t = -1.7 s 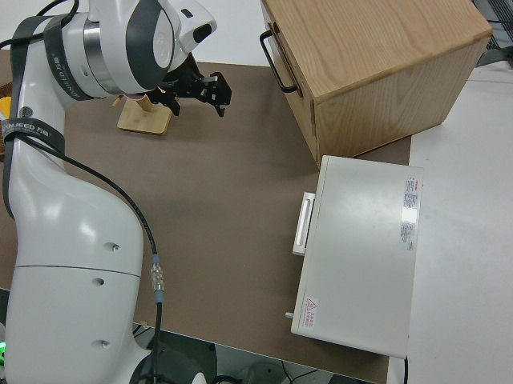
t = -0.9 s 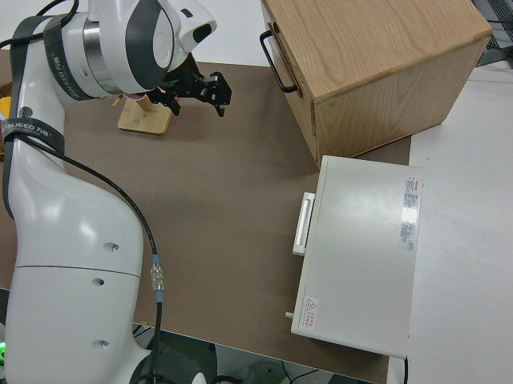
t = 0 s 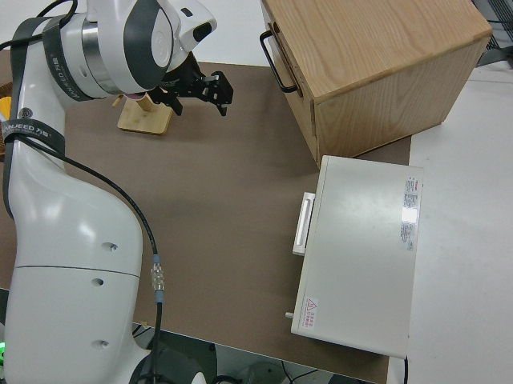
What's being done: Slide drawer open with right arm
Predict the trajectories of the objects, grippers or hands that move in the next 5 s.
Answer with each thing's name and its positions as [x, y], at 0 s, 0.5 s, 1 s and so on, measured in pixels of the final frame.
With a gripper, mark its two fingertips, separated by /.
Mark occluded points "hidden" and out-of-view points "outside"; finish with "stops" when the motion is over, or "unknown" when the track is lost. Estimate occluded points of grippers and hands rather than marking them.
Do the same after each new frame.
wooden drawer with black handle: [340, 52] [340, 52] [340, 52] [340, 52] [340, 52] [340, 52] [340, 52] [339, 52] [326, 57] [313, 62] [299, 67]
black two-finger gripper: [224, 115]/[180, 114] [210, 101]/[172, 109] [204, 85]/[175, 103] [211, 68]/[196, 96] [229, 60]/[222, 90] [247, 52]/[248, 83] [262, 46]/[270, 76] [271, 48]/[276, 69] [260, 56]/[264, 71] [248, 64]/[251, 73] [235, 72]/[236, 77]

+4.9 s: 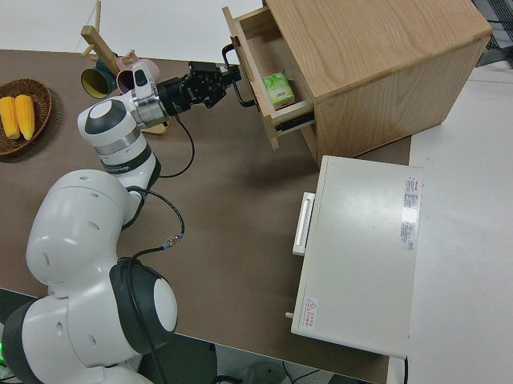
wooden drawer with black handle: [302, 66] [277, 75] [251, 84] [241, 88] [239, 89] stops
small green box: [279, 90] [252, 100] [226, 110] [214, 114] [213, 115] stops
black two-finger gripper: [238, 70]/[240, 75] [212, 80]/[213, 85] [185, 90]/[187, 95] [174, 95]/[176, 100] [172, 94]/[174, 100] [166, 89]/[172, 102] [159, 86]/[169, 104] [151, 84]/[164, 107] [143, 86]/[150, 108] [135, 91]/[128, 108] [132, 97]/[111, 108]

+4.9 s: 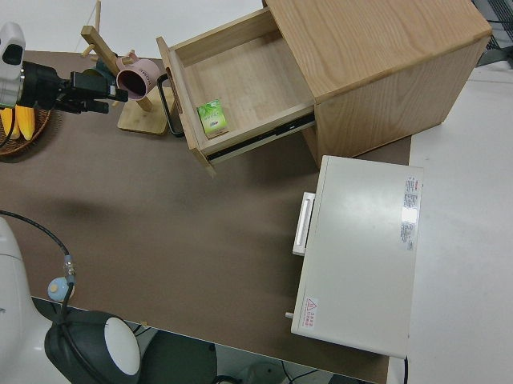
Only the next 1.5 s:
black two-finger gripper: [127, 96]/[108, 108] [160, 101]/[132, 107] [193, 105]/[155, 107] [220, 109]/[174, 106]

